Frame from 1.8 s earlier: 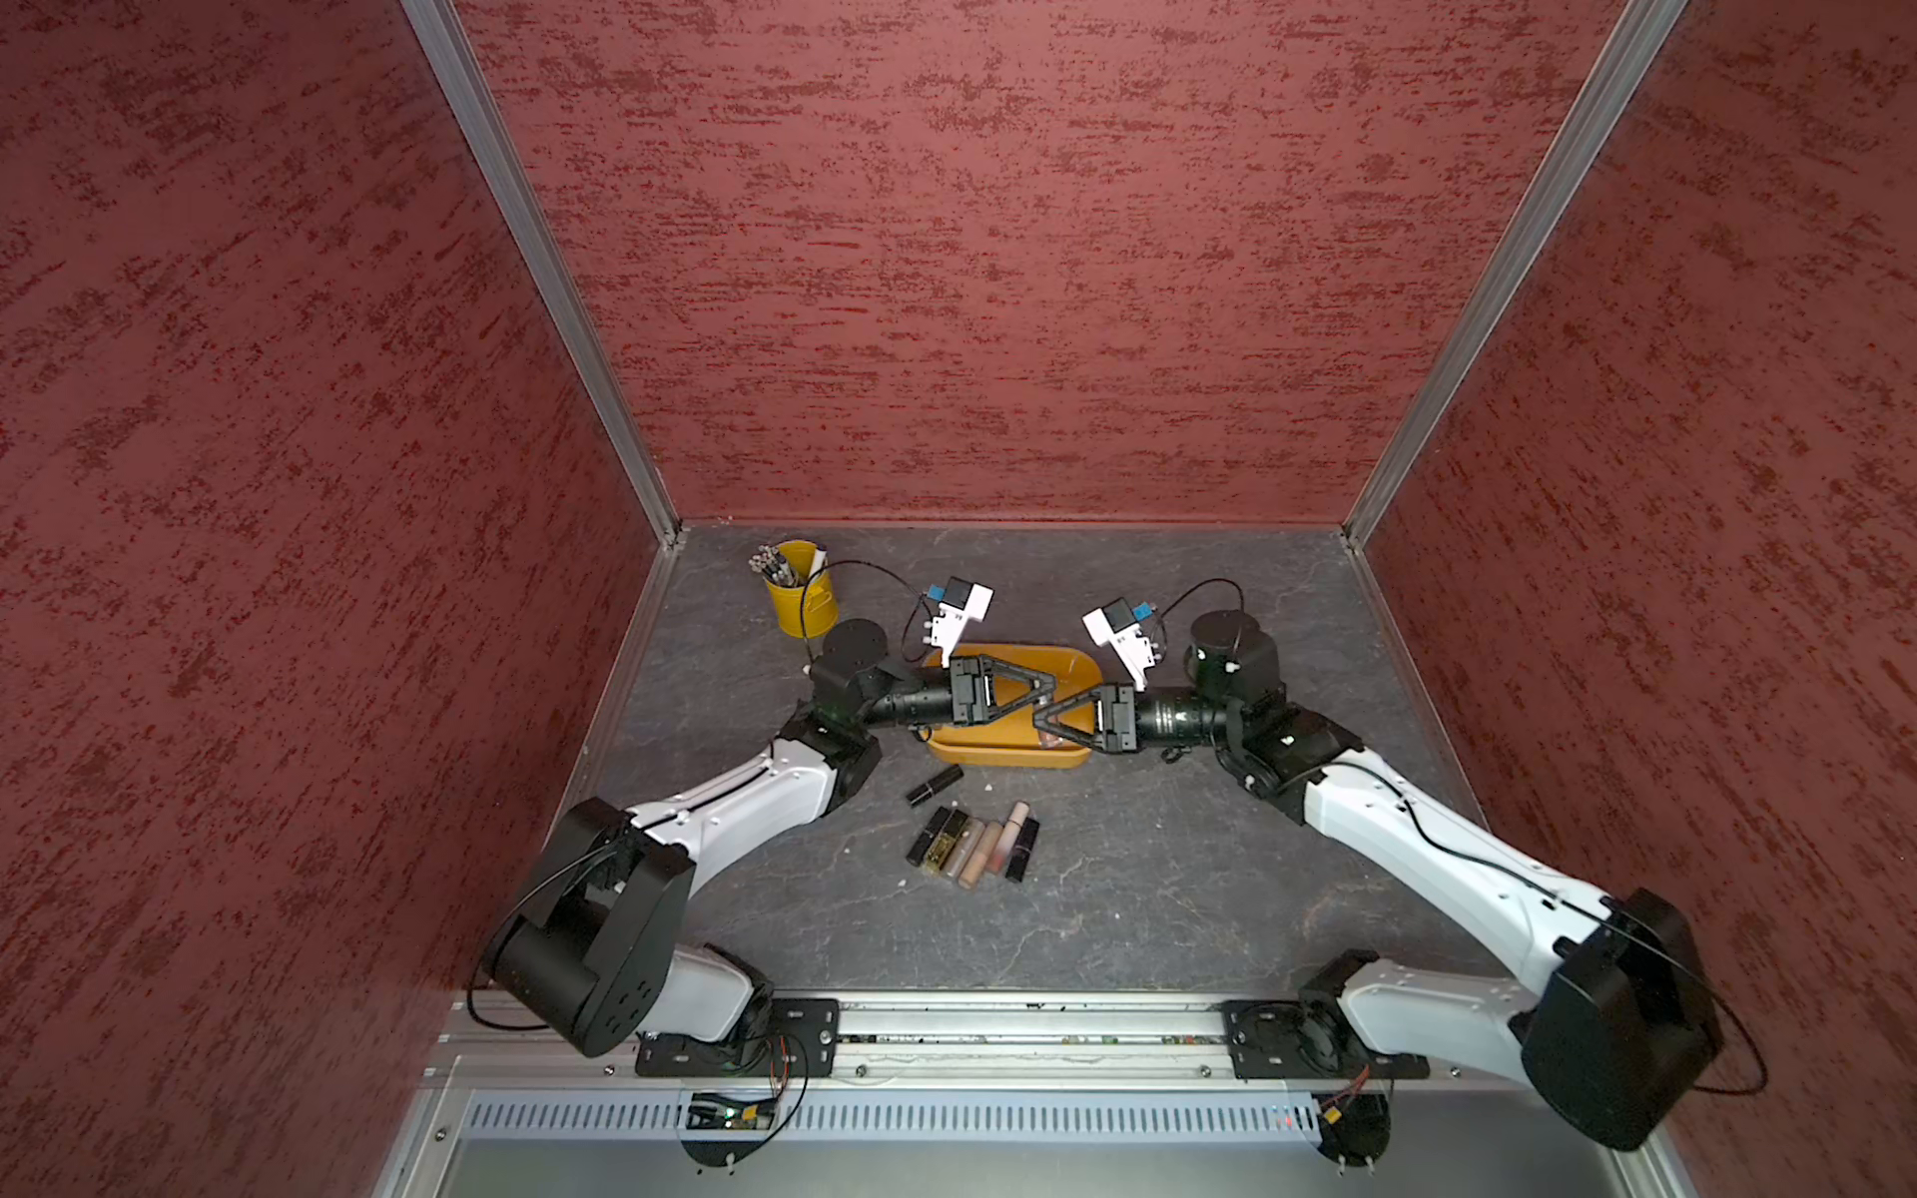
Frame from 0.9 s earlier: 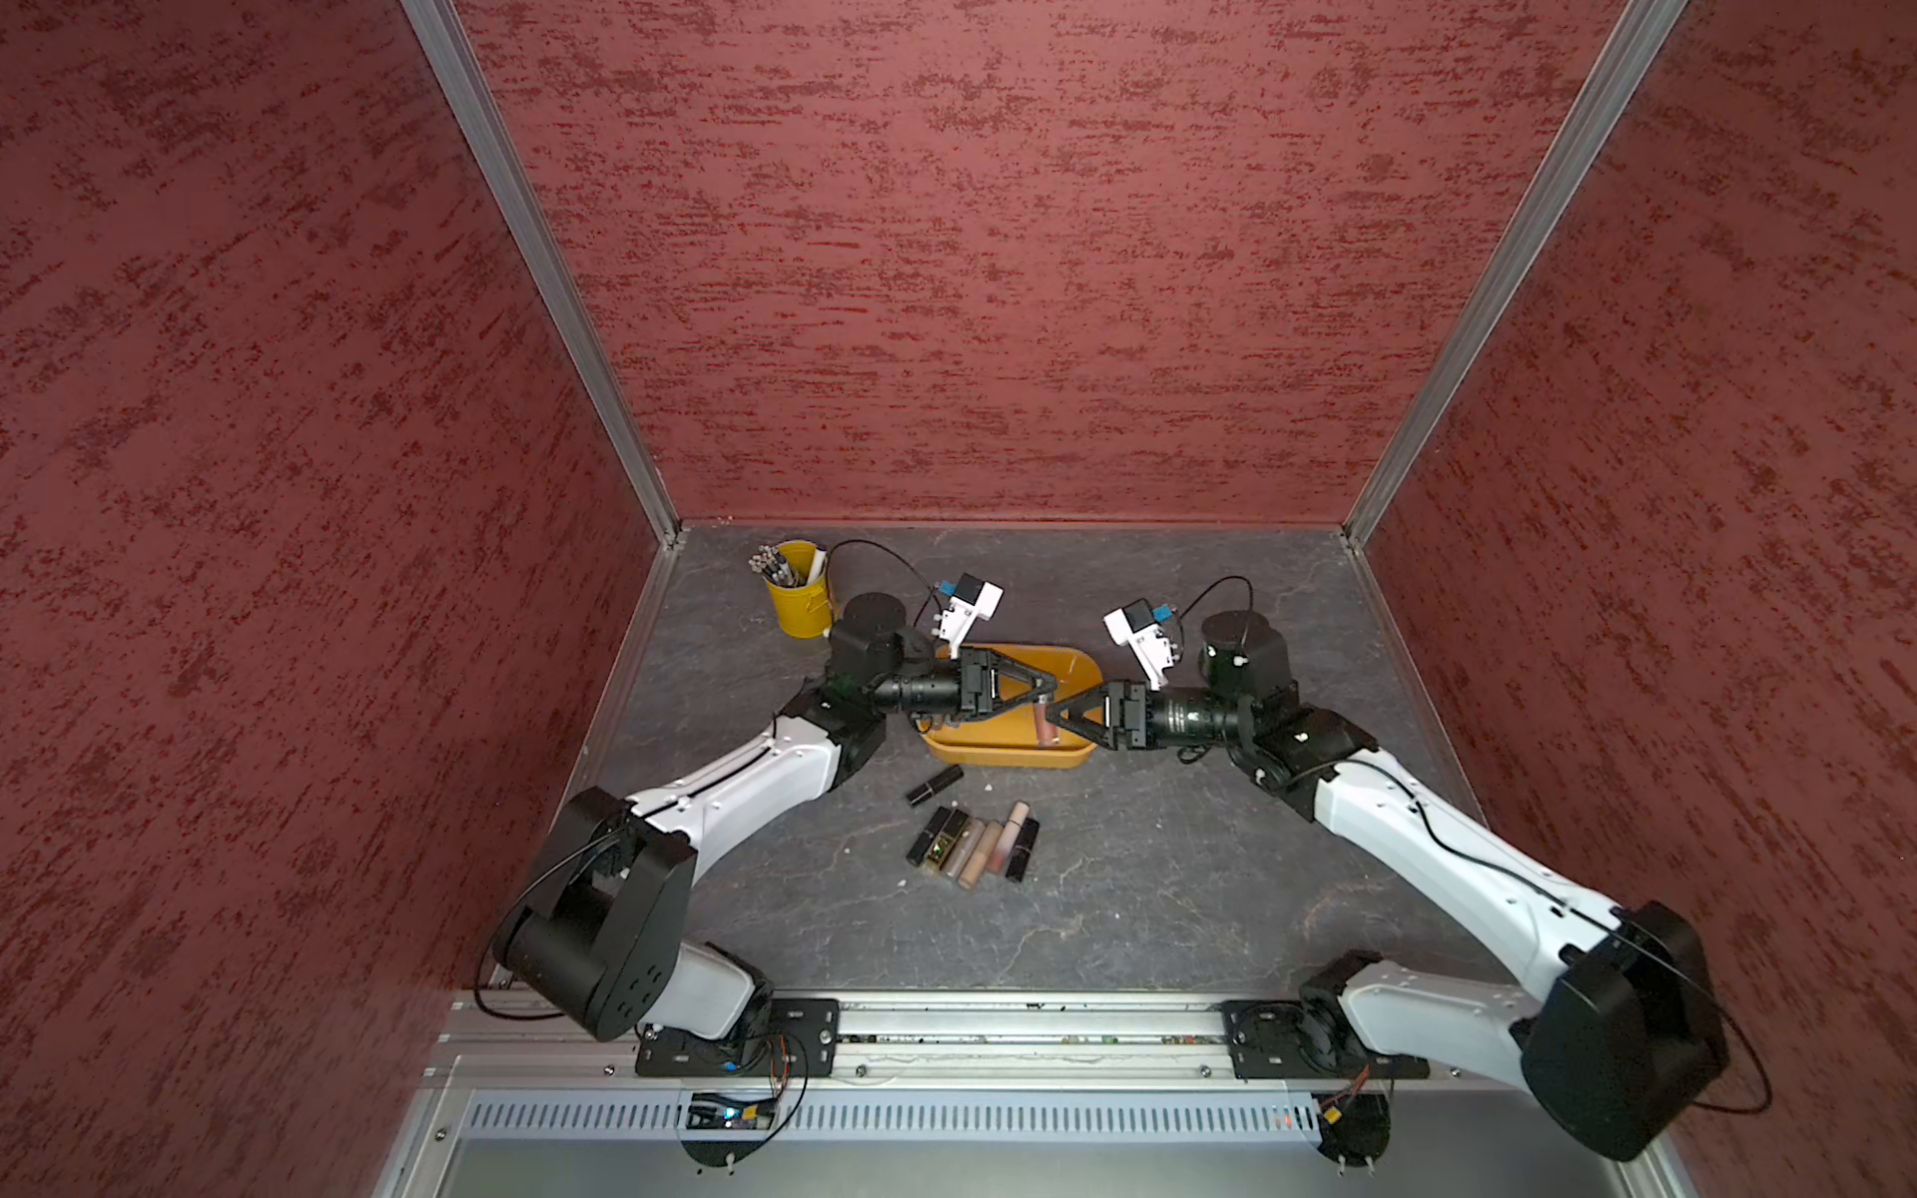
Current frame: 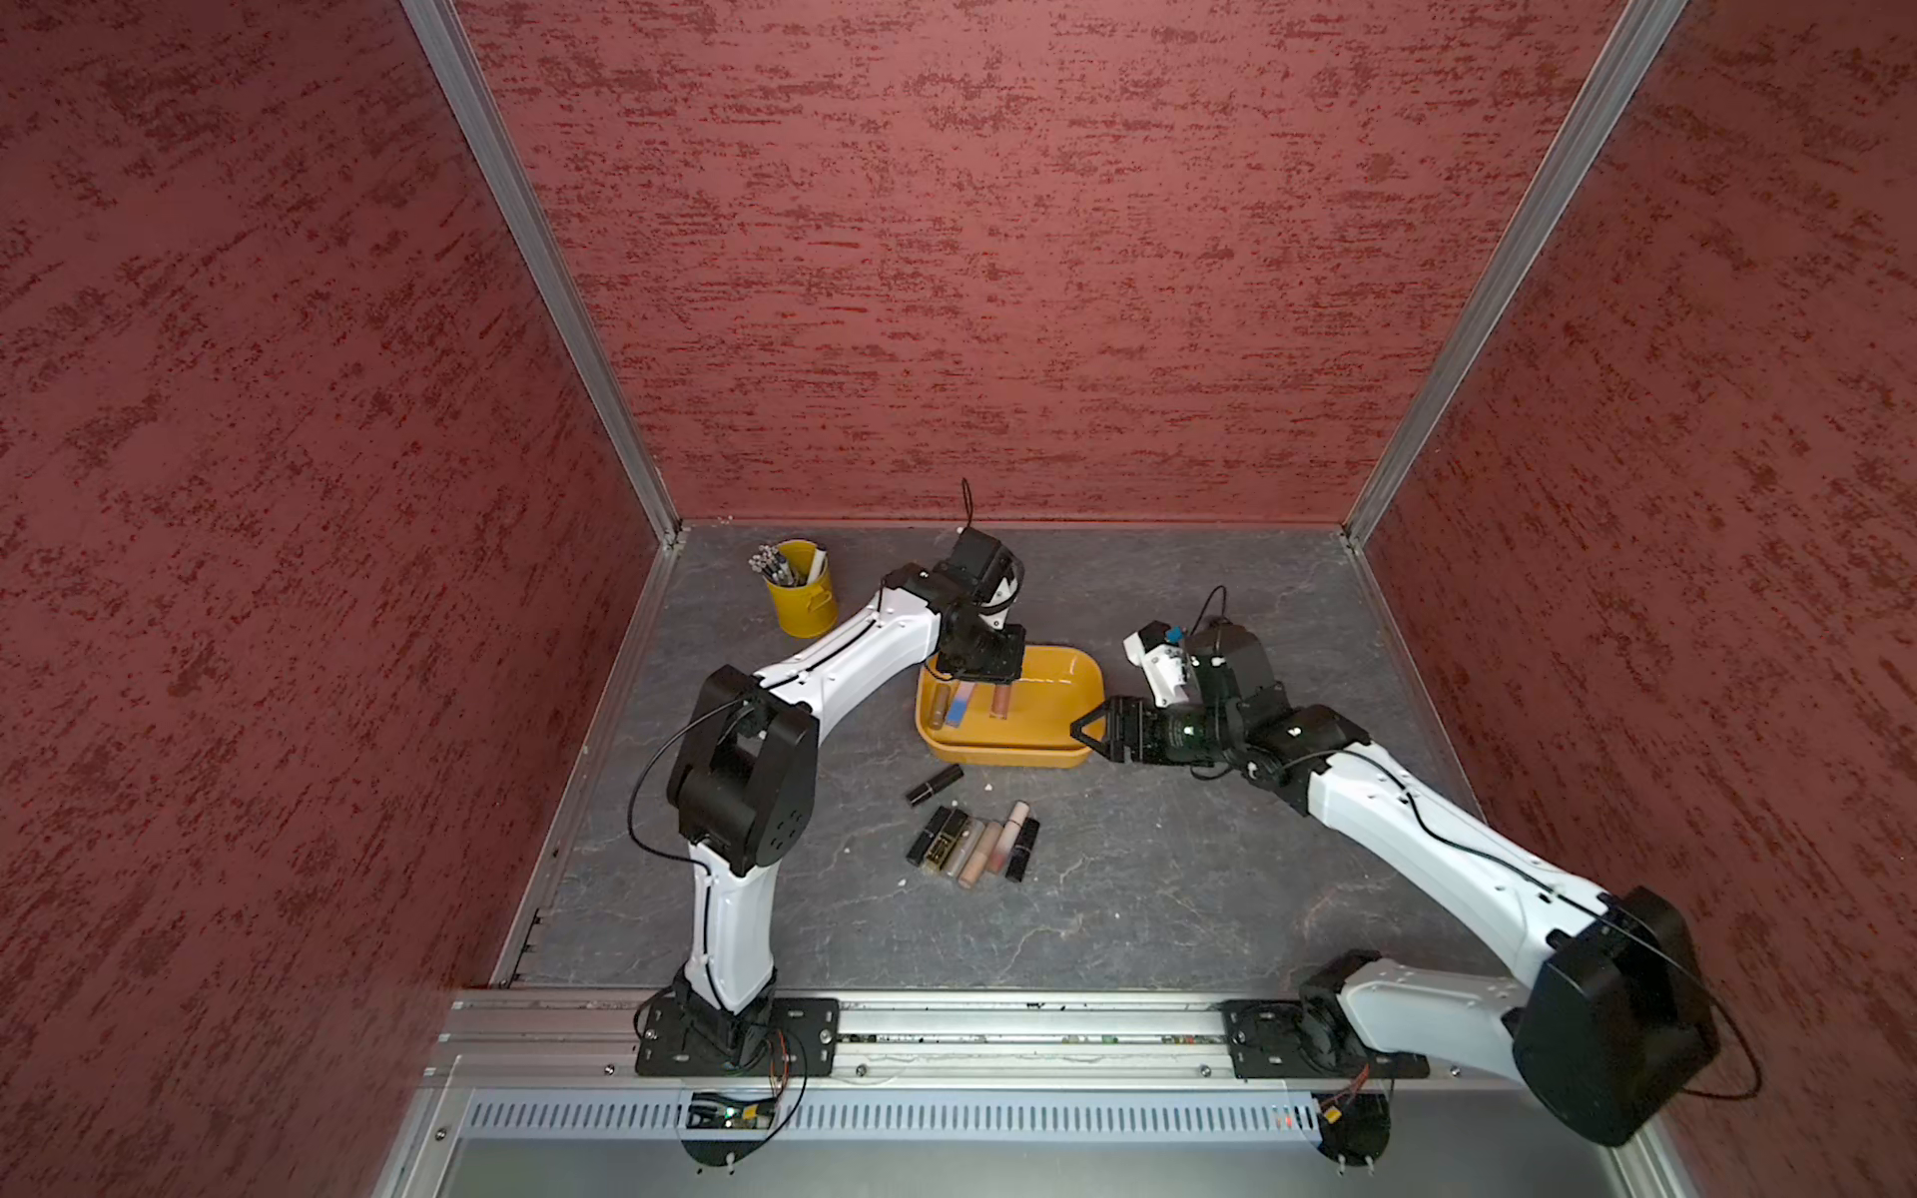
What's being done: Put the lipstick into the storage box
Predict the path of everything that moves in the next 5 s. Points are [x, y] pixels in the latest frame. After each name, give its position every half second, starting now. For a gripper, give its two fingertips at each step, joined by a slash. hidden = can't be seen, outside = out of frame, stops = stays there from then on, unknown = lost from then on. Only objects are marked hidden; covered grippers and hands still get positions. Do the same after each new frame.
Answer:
robot's left gripper: [1001, 672]/[1017, 673] [986, 676]/[1002, 679] [980, 685]/[995, 688] [974, 689]/[996, 695] [974, 684]/[1001, 691] [983, 655]/[1019, 663] [948, 767]/[989, 774] [900, 797]/[943, 795] stops
robot's right gripper: [1073, 731]/[1112, 734] [1060, 725]/[1098, 729] [1055, 720]/[1092, 721] [1051, 726]/[1087, 727] [1049, 727]/[1086, 728] [1049, 734]/[1085, 733] [1053, 795]/[1098, 790] [1022, 848]/[1072, 837] [1011, 846]/[1061, 833] [1014, 855]/[1061, 841] [1022, 860]/[1060, 847]

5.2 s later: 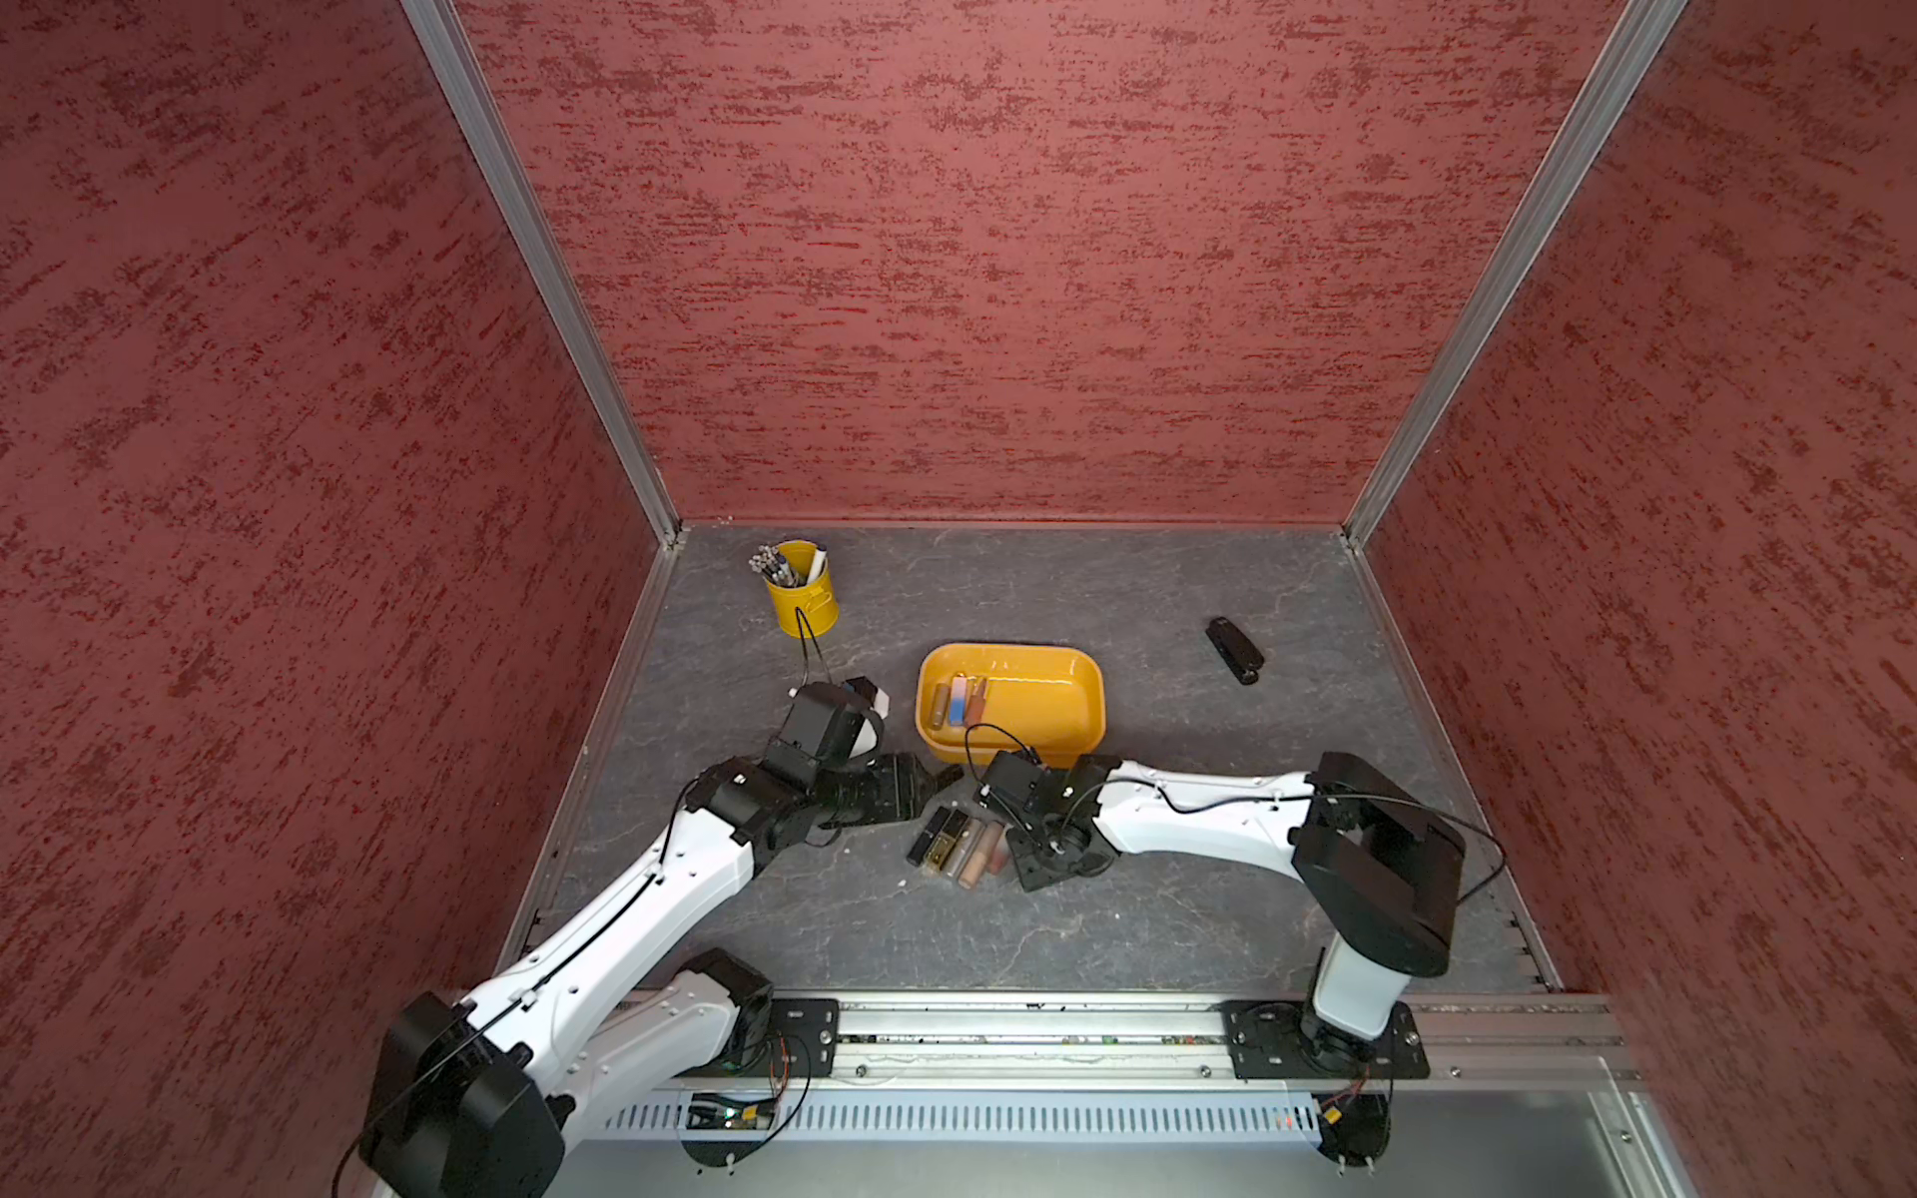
black lipstick: hidden hidden [1045, 842] [1065, 729] [1044, 702] [1042, 701] [1042, 701] [1038, 691] [1023, 681] [1010, 685] [1000, 692]
robot's left gripper: [889, 791]/[934, 786] [890, 791]/[935, 785] [909, 782]/[955, 769] [968, 704]/[995, 693] [1029, 665]/[1043, 664] [1040, 667]/[1049, 665] [1044, 672]/[1048, 671] [1046, 674]/[1050, 672] [1020, 645]/[1031, 643] [1014, 656]/[1028, 656] [1002, 666]/[1016, 668]
robot's right gripper: [1028, 870]/[1062, 858] [1039, 867]/[1056, 861] [1057, 845]/[1073, 840] [1059, 738]/[1069, 738] [1035, 708]/[1039, 707] [1034, 707]/[1038, 706] [1035, 709]/[1039, 709] [1033, 707]/[1047, 707] [1064, 707]/[1096, 707] [1081, 733]/[1118, 723] [1079, 741]/[1116, 721]

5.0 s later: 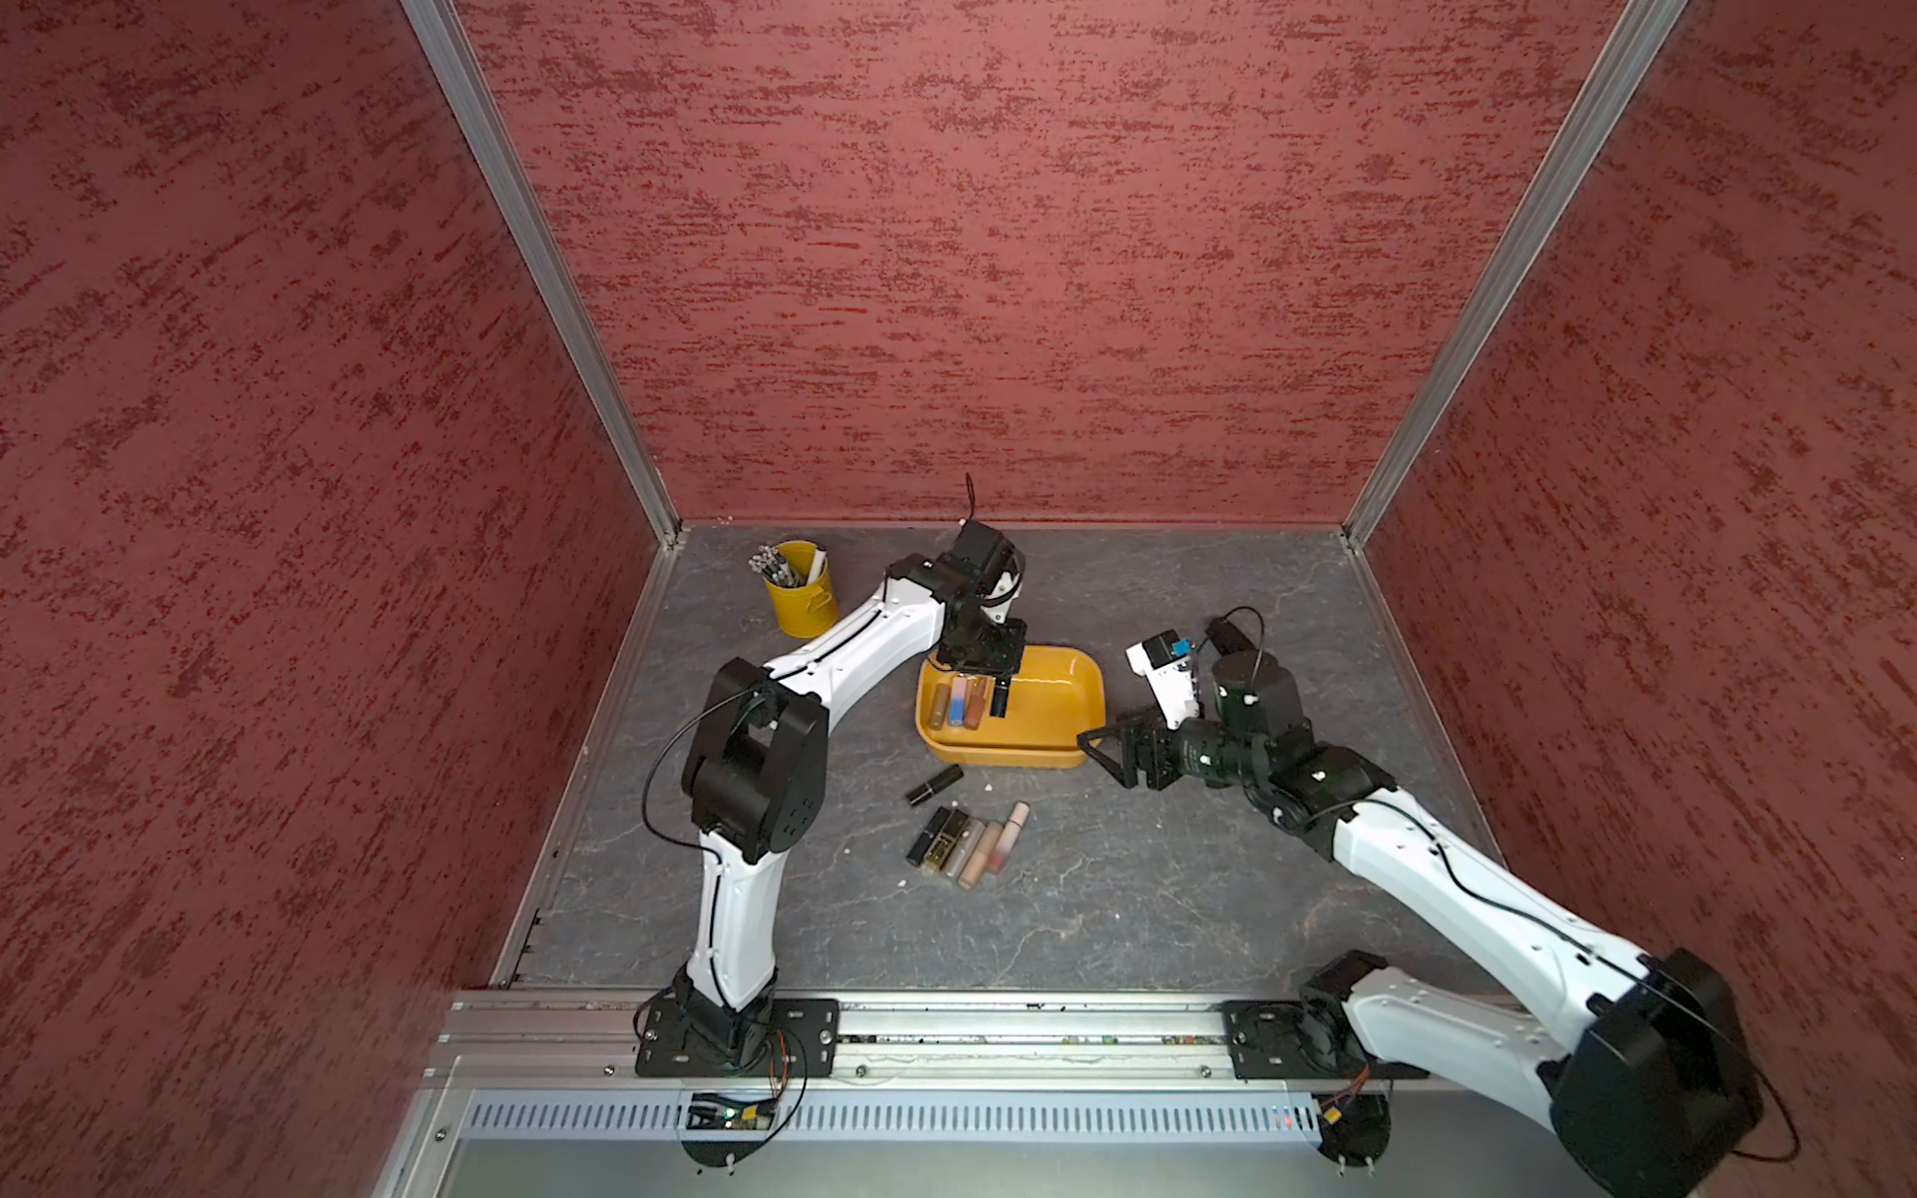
robot's left gripper: [1002, 666]/[1016, 668] [1000, 677]/[1014, 679] [999, 676]/[1013, 678] [991, 686]/[1008, 689] [988, 685]/[1011, 689] [1001, 667]/[1028, 670] [959, 697]/[996, 699] [911, 771]/[950, 781] stops
robot's right gripper: [1079, 741]/[1116, 721] [1073, 747]/[1111, 728] [1071, 750]/[1109, 731] [1070, 748]/[1108, 729] [1070, 747]/[1108, 729] [1065, 733]/[1103, 717] [1036, 762]/[1075, 748] [1023, 772]/[1062, 758] stops

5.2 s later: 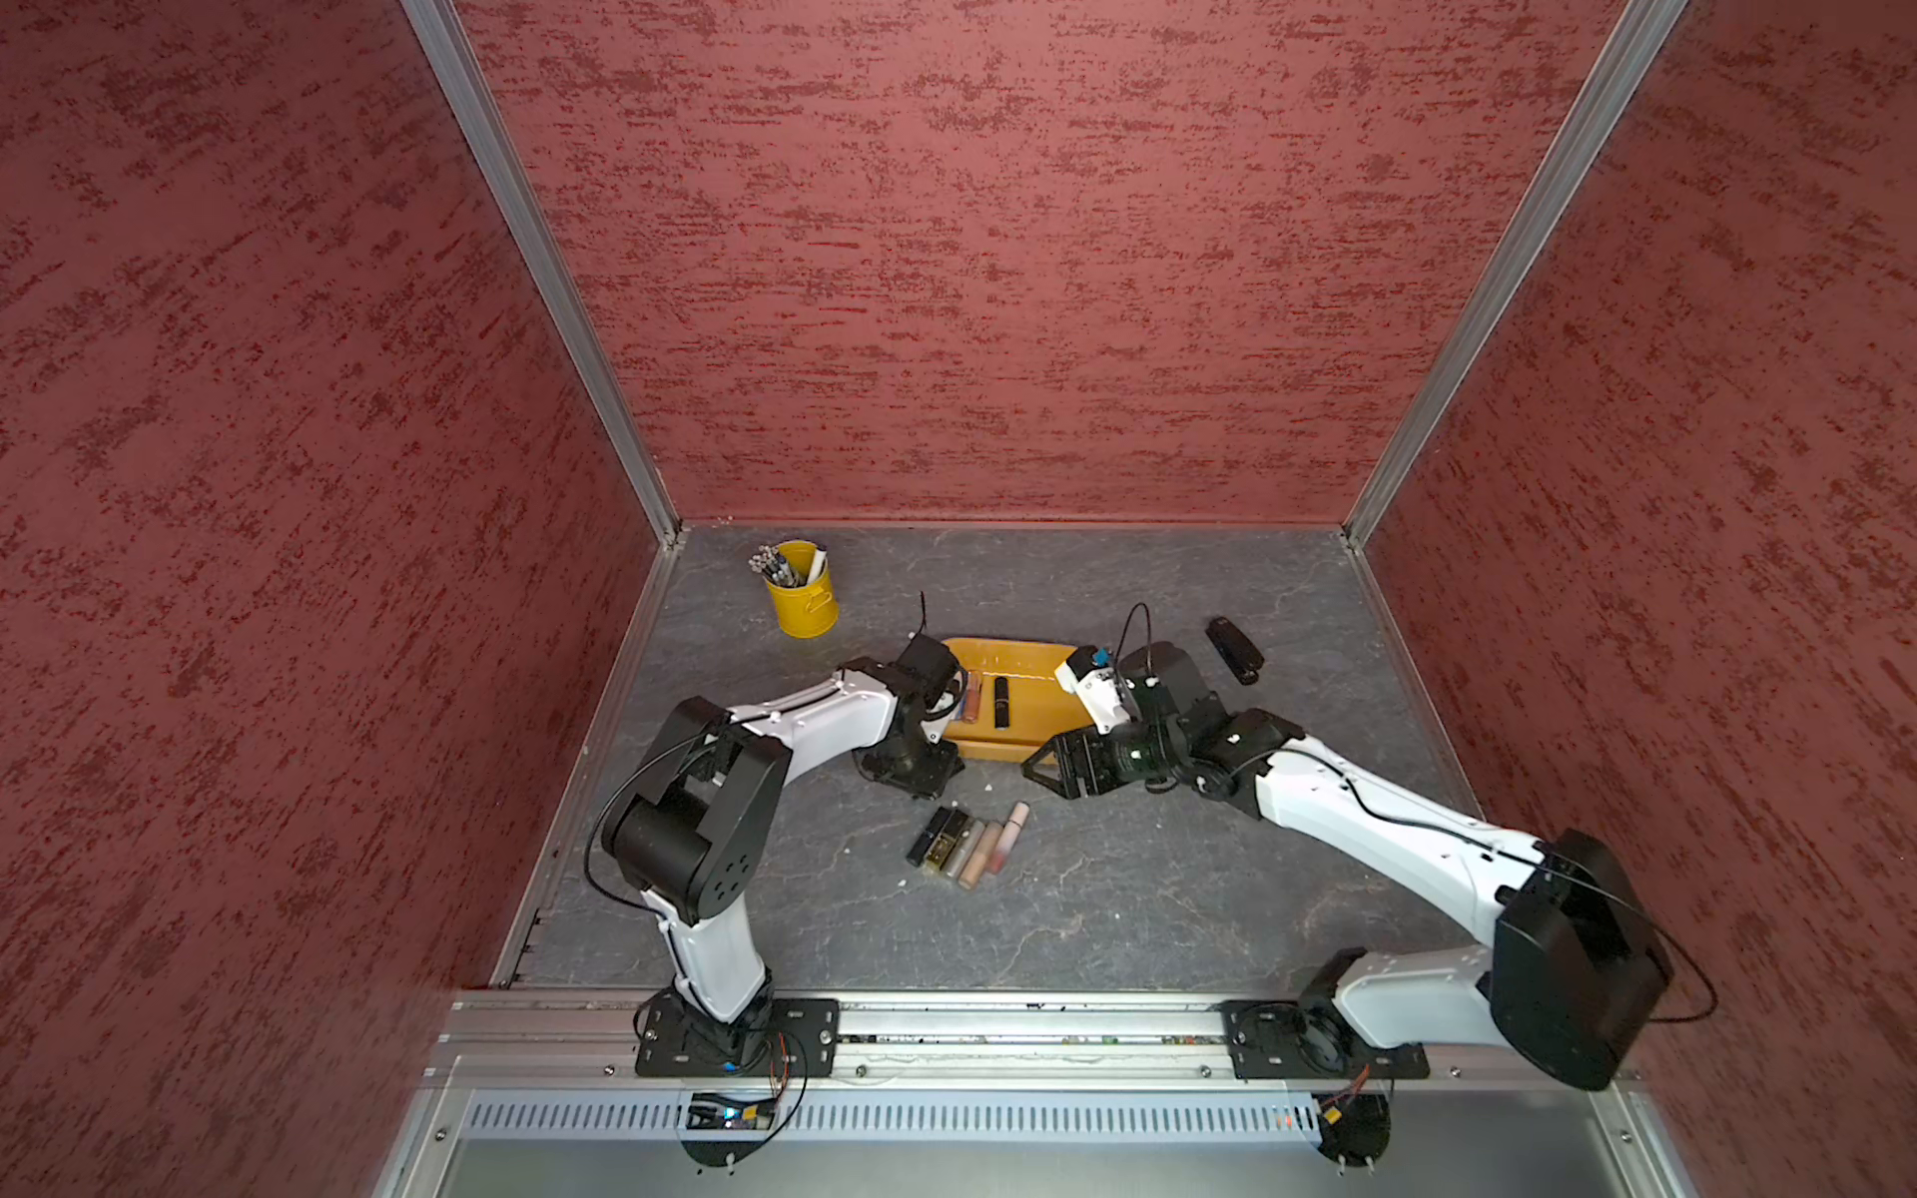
black lipstick with silver band: [935, 782] [922, 762] [909, 743] [922, 716] [971, 698] [997, 704] [998, 703] [1007, 695] [1036, 674] [1032, 689] [1028, 704]
robot's left gripper: [915, 783]/[940, 792] [916, 796]/[931, 801] [899, 781]/[914, 785] [918, 738]/[931, 738] [975, 714]/[984, 714] [1000, 727]/[1008, 728] [1004, 726]/[1012, 728] [991, 721]/[1021, 727] [912, 691]/[946, 684] [890, 750]/[925, 730] [889, 766]/[925, 743]
robot's right gripper: [1023, 772]/[1062, 759] [1023, 772]/[1063, 758] [1023, 769]/[1062, 757] [986, 735]/[1017, 728] [975, 709]/[998, 703] [975, 697]/[995, 691] [984, 691]/[991, 689] [990, 683]/[996, 683] [1023, 648]/[1034, 648] [1018, 674]/[1029, 674] [1014, 686]/[1025, 686]

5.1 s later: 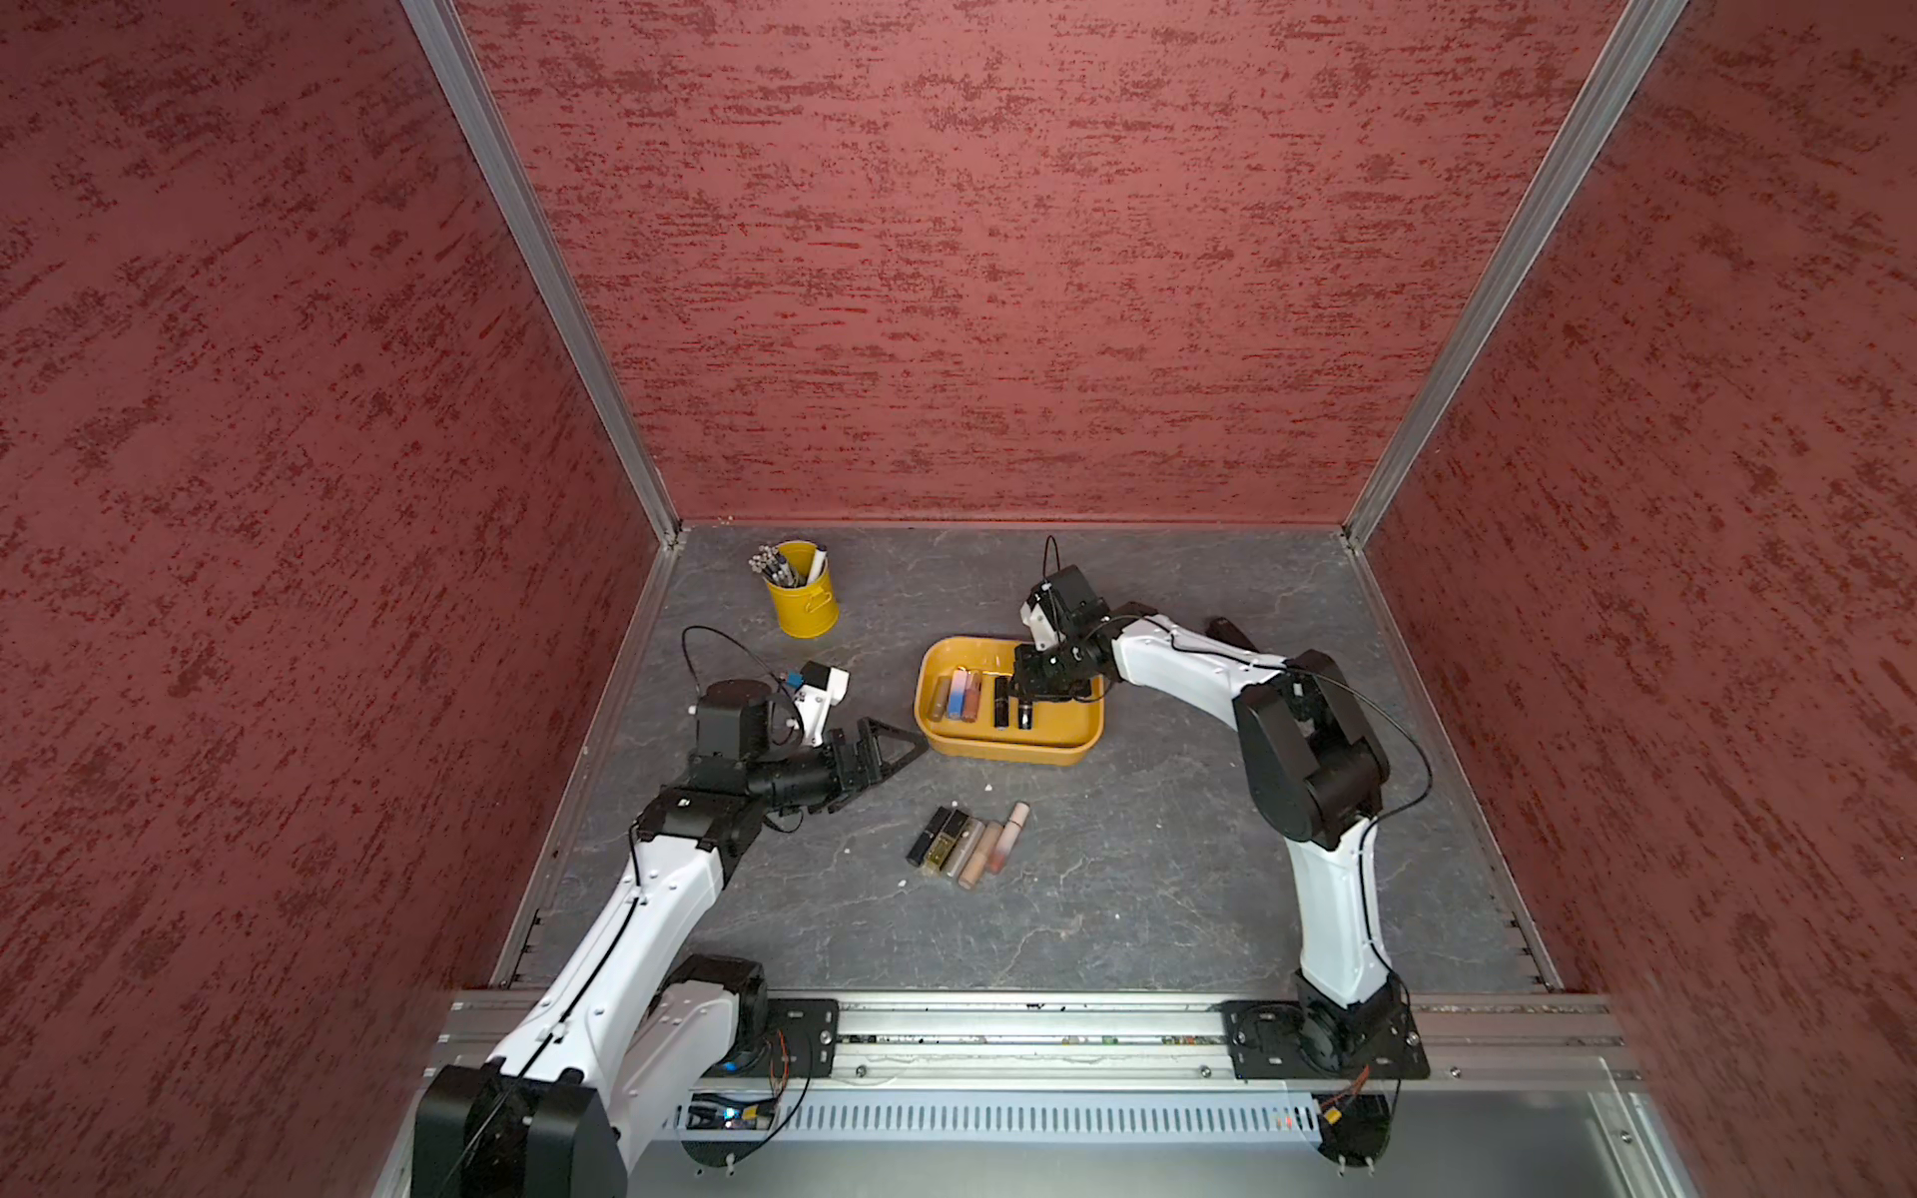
black lipstick with silver band: [1027, 707] [1025, 707] [1018, 707] [1024, 703] [1036, 699] [1044, 698] [1062, 698] stops
pale pink lipstick: [1006, 836] [1006, 836] [1006, 836] [1006, 836] [1006, 836] [1006, 836] [1006, 836] [1009, 840] hidden hidden [1026, 765]
black lipstick: [929, 836] [929, 836] [929, 836] [929, 836] [929, 836] [929, 836] [929, 836] [917, 831] [902, 822] [890, 815] [882, 810]
robot's left gripper: [889, 767]/[925, 745] [889, 773]/[924, 748] [889, 775]/[923, 751] [895, 798]/[942, 777] [901, 813]/[968, 808] [876, 791]/[945, 787] [863, 788]/[930, 782] [861, 787]/[927, 780] [861, 790]/[927, 782] [855, 793]/[921, 780] [878, 774]/[935, 760]
robot's right gripper: [1015, 688]/[1027, 688] [1015, 689]/[1027, 690] [1009, 685]/[1026, 688] [1023, 672]/[1042, 675] [1046, 774]/[1070, 775] [1013, 831]/[1050, 829] [999, 842]/[1038, 837] [1000, 847]/[1039, 841] [1014, 854]/[1040, 849] [1026, 856]/[1040, 853] [1029, 785]/[1042, 784]

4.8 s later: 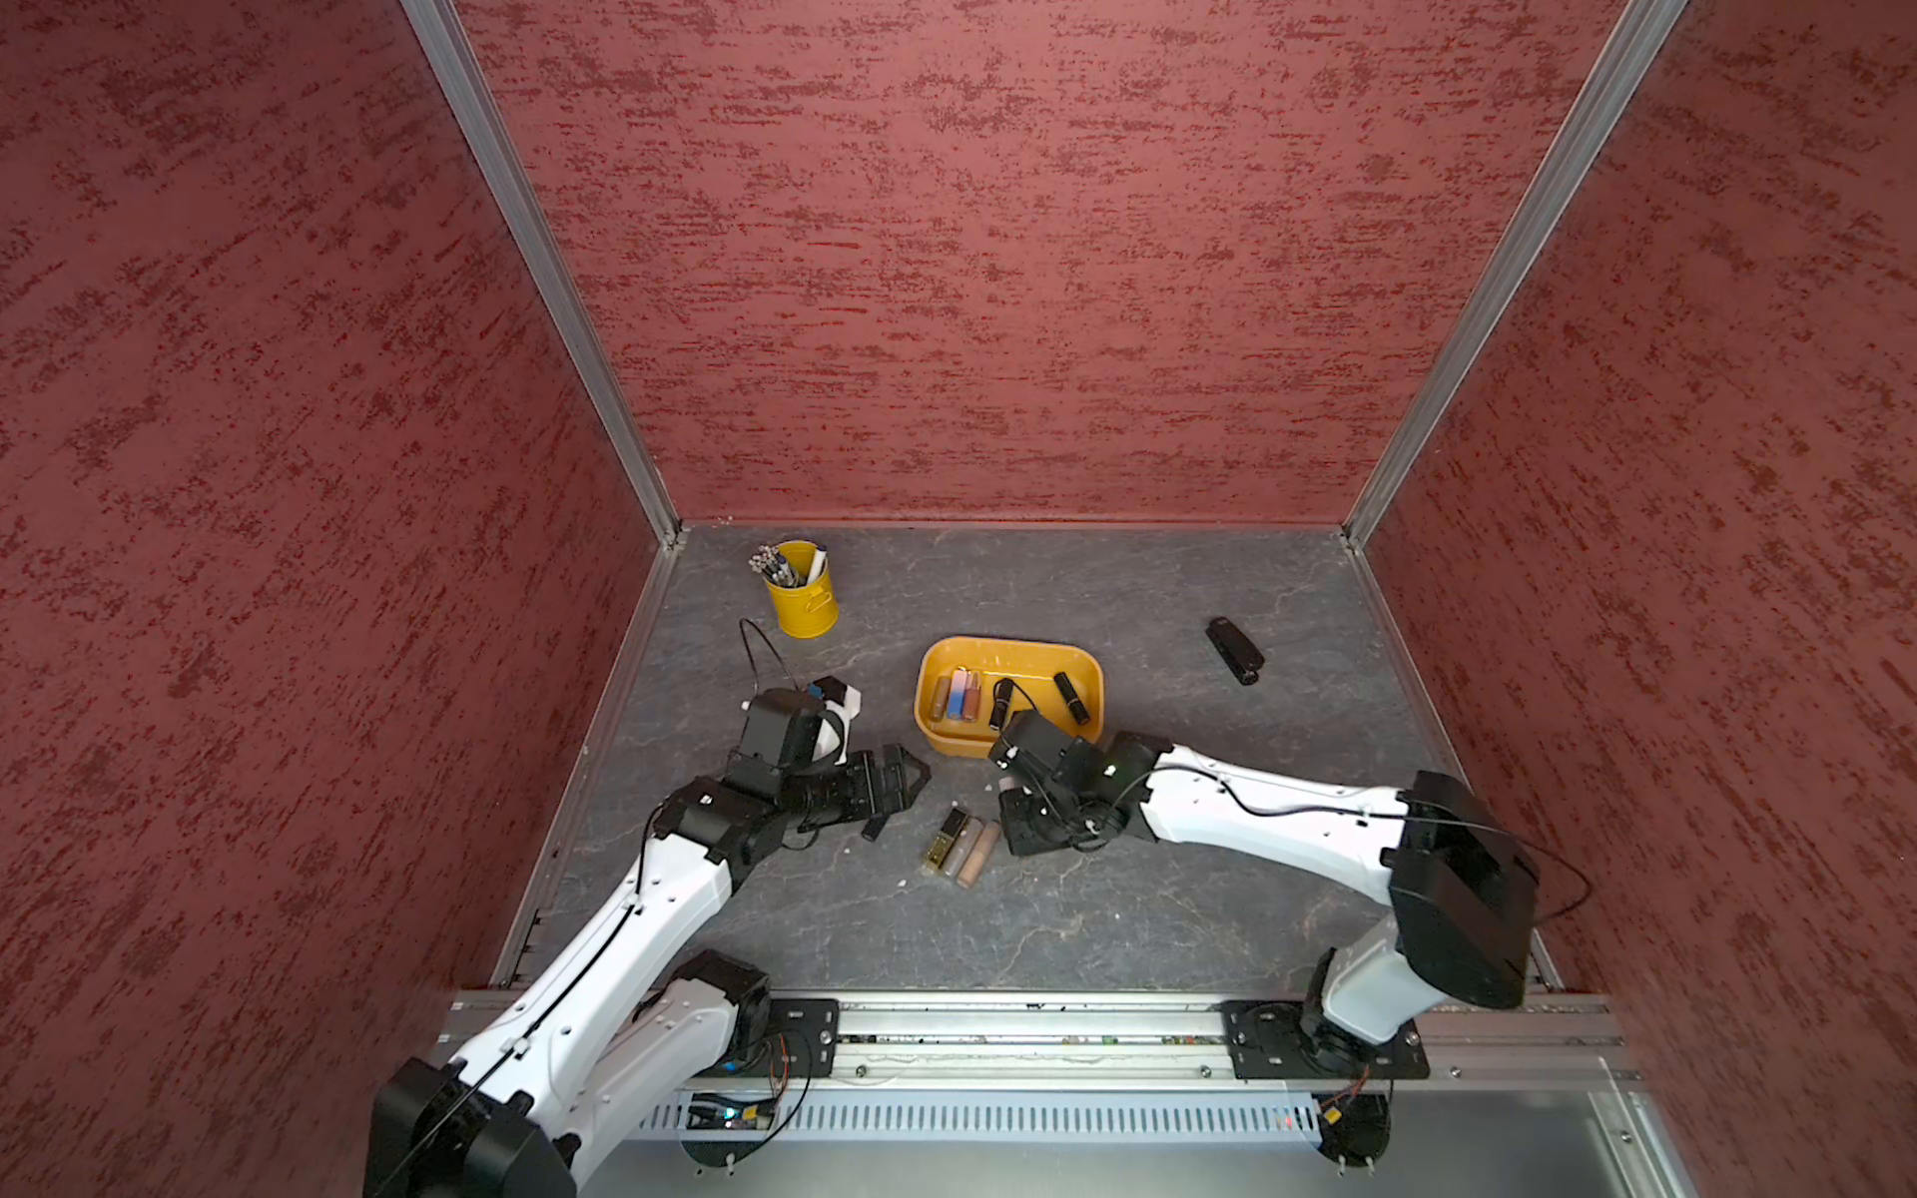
pale pink lipstick: [1003, 818] [1045, 716] [1053, 675] [1043, 693] [1033, 701] stops
robot's left gripper: [866, 787]/[928, 773] [879, 757]/[931, 741] [886, 750]/[935, 731] [897, 753]/[941, 731] [900, 750]/[942, 728] [898, 755]/[941, 733] [895, 764]/[939, 740] [852, 793]/[910, 759] [849, 786]/[919, 770] [851, 792]/[905, 791] [867, 806]/[911, 806]
robot's right gripper: [1012, 831]/[1026, 828] [1044, 735]/[1057, 735] [1048, 690]/[1061, 689] [1038, 697]/[1050, 697] [1024, 700]/[1035, 703] [1019, 704]/[1031, 707] [1011, 698]/[1033, 705] [1007, 681]/[1030, 689] [1030, 673]/[1053, 679] [1038, 685]/[1061, 690] [1040, 692]/[1064, 698]

